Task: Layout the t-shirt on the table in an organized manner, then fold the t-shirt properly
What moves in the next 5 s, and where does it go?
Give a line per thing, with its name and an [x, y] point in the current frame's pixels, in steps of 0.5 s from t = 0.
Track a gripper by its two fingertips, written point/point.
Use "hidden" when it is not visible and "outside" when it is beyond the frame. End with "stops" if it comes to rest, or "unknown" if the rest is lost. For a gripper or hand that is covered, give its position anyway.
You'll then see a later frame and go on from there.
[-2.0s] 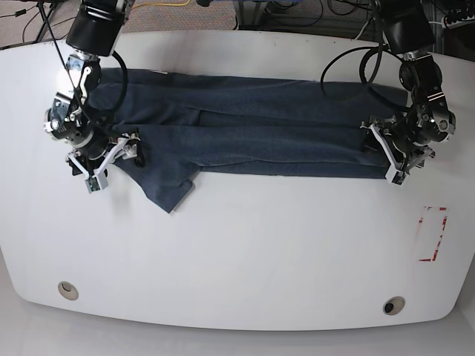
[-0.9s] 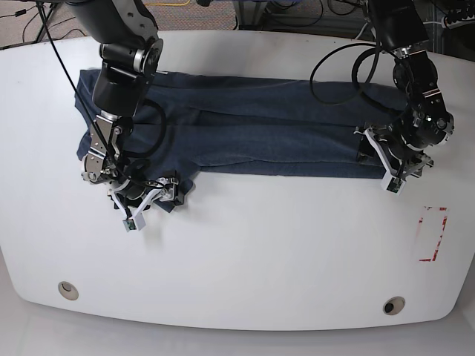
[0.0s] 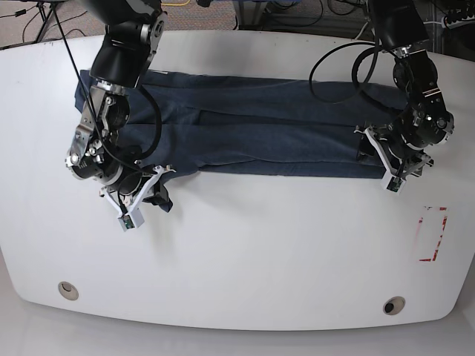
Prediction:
robot's left gripper: [385, 175]/[360, 164] [385, 174]/[360, 163] [383, 169]/[358, 159] [383, 168]/[358, 158] [383, 168]/[358, 158] [383, 168]/[358, 158] [383, 168]/[358, 158] [383, 168]/[358, 158] [381, 165]/[357, 155] stops
robot's right gripper: [166, 200]/[165, 200] [165, 164]/[164, 164] [173, 123]/[171, 124] [171, 101]/[149, 118] [152, 115]/[128, 129] [179, 107]/[156, 121] [184, 110]/[163, 120] [186, 112]/[178, 117] [189, 133]/[188, 134] [188, 150]/[186, 151] [214, 139]/[188, 160]

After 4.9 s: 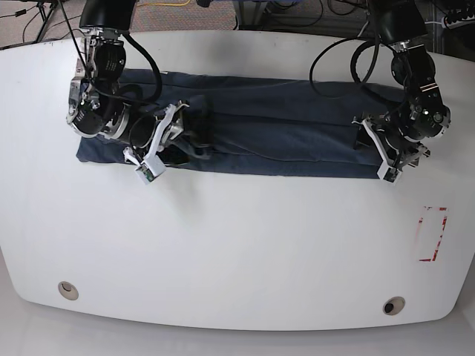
robot's left gripper: [382, 164]/[357, 153] [381, 164]/[357, 153] [382, 165]/[357, 154] [381, 165]/[357, 154] [382, 169]/[358, 159] [383, 176]/[358, 165] [383, 178]/[358, 167] [384, 178]/[359, 167] [388, 184]/[362, 174] [416, 186]/[384, 180] [422, 155]/[395, 154]
robot's right gripper: [205, 147]/[188, 160] [214, 127]/[186, 153] [183, 138]/[172, 145] [217, 138]/[210, 143] [220, 155]/[213, 161] [195, 150]/[187, 155] [196, 144]/[189, 148] [134, 156]/[125, 160] [139, 133]/[132, 136] [140, 137]/[133, 139] [140, 137]/[133, 139]

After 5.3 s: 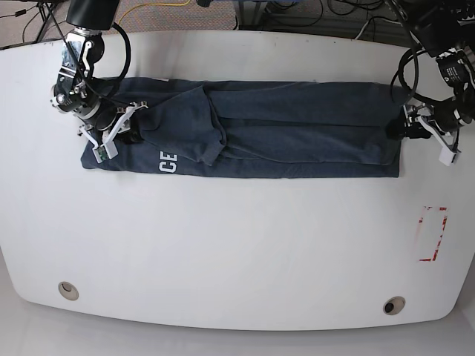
navy blue t-shirt: [243, 128] [243, 128] [243, 128] [227, 127] [211, 127] [198, 127] stops
robot's left gripper: [417, 140]/[391, 141] [388, 146]/[365, 143] [370, 139]/[366, 138] [344, 156]/[340, 153] [281, 144]/[277, 140] [252, 151]/[248, 148] [255, 157]/[250, 153] [225, 148]/[208, 124] [237, 161]/[218, 136] [279, 160]/[259, 136] [271, 146]/[252, 125]

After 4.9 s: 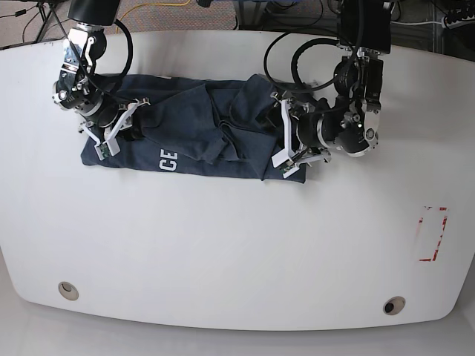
navy blue t-shirt: [197, 127] [197, 127] [200, 127] [200, 127] [201, 127] [201, 127] [201, 127] [203, 126] [205, 124] stops
robot's left gripper: [276, 146]/[258, 126] [252, 152]/[241, 141] [239, 166]/[230, 156] [195, 180]/[189, 172] [221, 179]/[212, 164] [274, 139]/[264, 124] [229, 112]/[222, 95] [229, 139]/[222, 122] [250, 138]/[236, 109] [263, 118]/[249, 91] [262, 103]/[258, 97]
robot's right gripper: [141, 134]/[134, 136] [142, 134]/[135, 136] [146, 134]/[139, 136] [146, 135]/[139, 137] [146, 135]/[139, 137] [146, 135]/[139, 137] [146, 135]/[139, 137] [147, 133]/[140, 135] [150, 130]/[143, 132] stops

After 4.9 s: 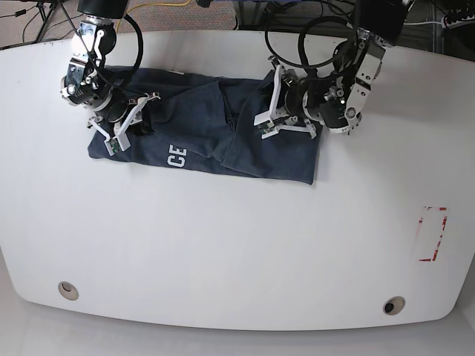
robot's left gripper: [263, 104]/[258, 96] [255, 107]/[253, 104] [241, 113]/[240, 111] [217, 115]/[216, 113] [249, 128]/[241, 112] [274, 125]/[264, 105] [258, 107]/[257, 104] [258, 104]/[258, 103] [262, 112]/[255, 96] [262, 105]/[255, 80] [265, 102]/[258, 79]

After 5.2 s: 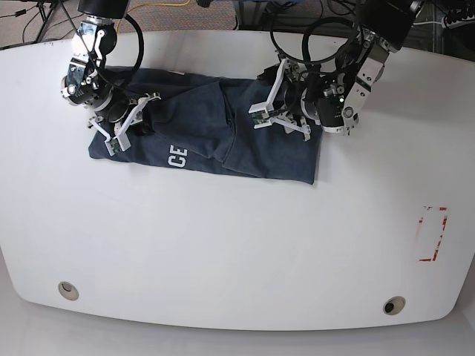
robot's left gripper: [265, 106]/[258, 83] [262, 96]/[261, 92] [246, 101]/[245, 97] [231, 107]/[230, 103] [228, 110]/[222, 96] [267, 144]/[256, 129] [257, 114]/[249, 99] [238, 118]/[231, 101] [256, 146]/[247, 129] [297, 128]/[288, 114] [281, 114]/[280, 112]

